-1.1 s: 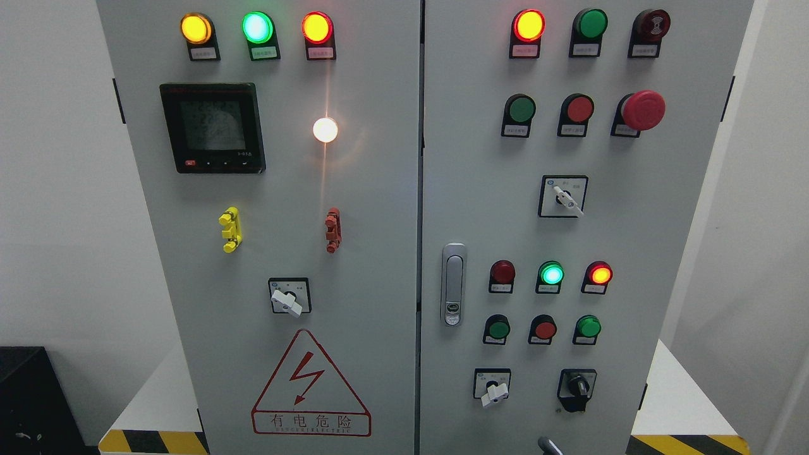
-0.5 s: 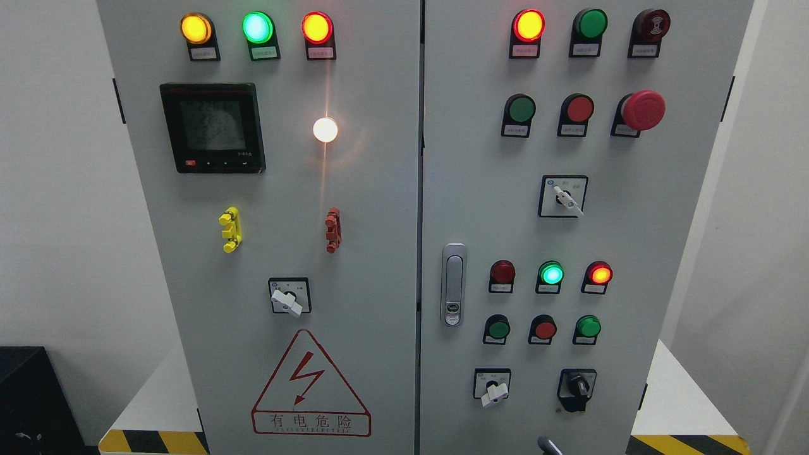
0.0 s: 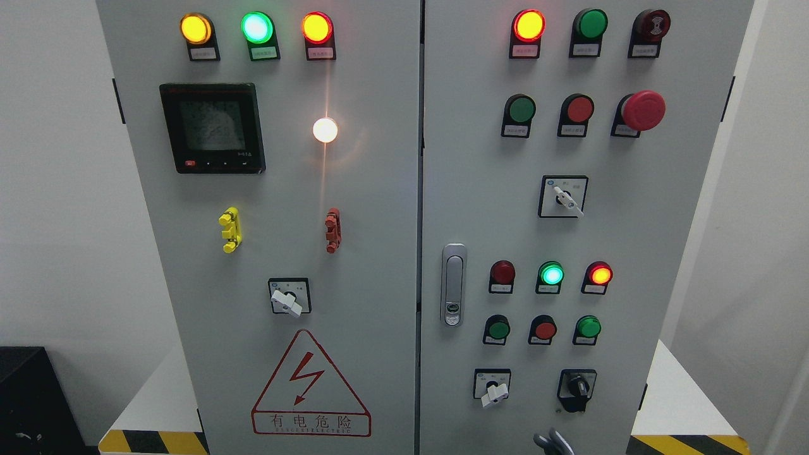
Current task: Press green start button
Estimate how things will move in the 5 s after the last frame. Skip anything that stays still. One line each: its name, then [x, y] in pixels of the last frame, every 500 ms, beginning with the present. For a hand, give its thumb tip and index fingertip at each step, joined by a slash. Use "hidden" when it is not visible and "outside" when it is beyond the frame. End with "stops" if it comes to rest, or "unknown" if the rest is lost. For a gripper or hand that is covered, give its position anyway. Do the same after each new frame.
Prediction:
grey robot hand: [531, 454]/[552, 432] [532, 454]/[561, 416] [525, 454]/[557, 393] [511, 450]/[548, 369] [505, 436]/[542, 359] [499, 424]/[534, 351] [491, 414]/[522, 341] [482, 406]/[508, 335] [476, 401]/[502, 331] stops

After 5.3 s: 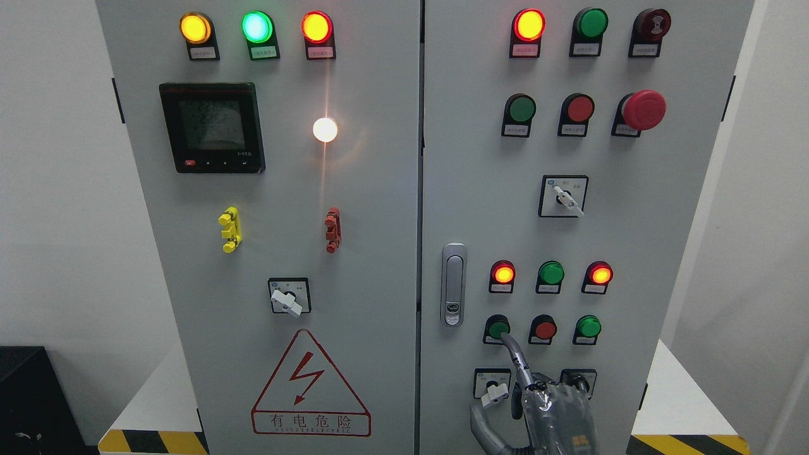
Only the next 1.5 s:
grey robot hand: [477, 404]/[504, 336] [485, 422]/[520, 352] [511, 449]/[536, 371] [534, 454]/[545, 382]

